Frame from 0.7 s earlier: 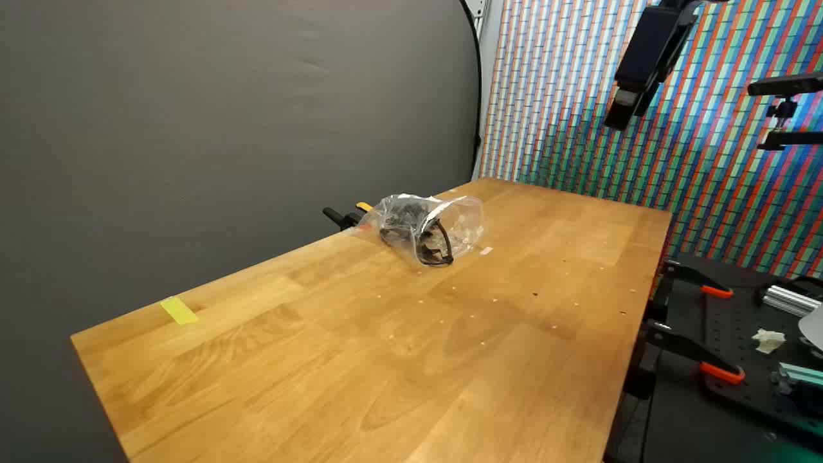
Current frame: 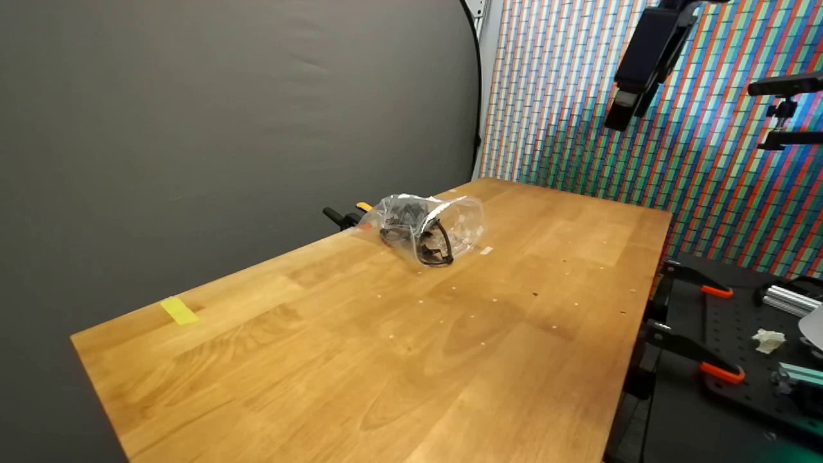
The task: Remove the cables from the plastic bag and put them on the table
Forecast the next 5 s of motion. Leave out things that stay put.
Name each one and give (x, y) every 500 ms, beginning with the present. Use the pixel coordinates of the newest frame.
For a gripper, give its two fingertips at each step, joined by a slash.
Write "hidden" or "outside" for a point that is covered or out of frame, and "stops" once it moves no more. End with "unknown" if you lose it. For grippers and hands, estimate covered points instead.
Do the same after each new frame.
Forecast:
black cable bundle: (418, 234) (418, 234) (418, 234) (418, 234) (418, 234) (418, 234) (418, 234) (417, 233) (416, 233) (417, 234) (437, 233)
gripper: (630, 114)/(613, 128) (584, 141)/(561, 152) (543, 194)/(517, 206) (503, 219)/(477, 231) (460, 238)/(429, 248) (460, 231)/(429, 240) (462, 227)/(432, 235) (458, 232)/(428, 239) (449, 231)/(423, 235) (440, 238)/(433, 239) (440, 236)/(437, 237)

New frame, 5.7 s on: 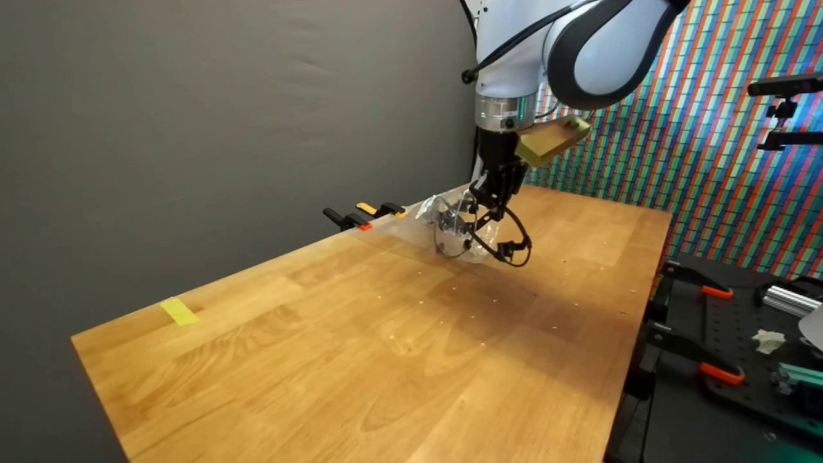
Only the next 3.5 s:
black cable bundle: (484, 232) (533, 196) (583, 161) (523, 128) (444, 209) (444, 239) (461, 261) (472, 274)
gripper: (496, 216)/(494, 218) (569, 171)/(566, 174) (587, 100)/(584, 104) (523, 64)/(520, 67) (450, 170)/(447, 172) (463, 220)/(460, 222) (484, 212)/(477, 217) (516, 181)/(484, 197)

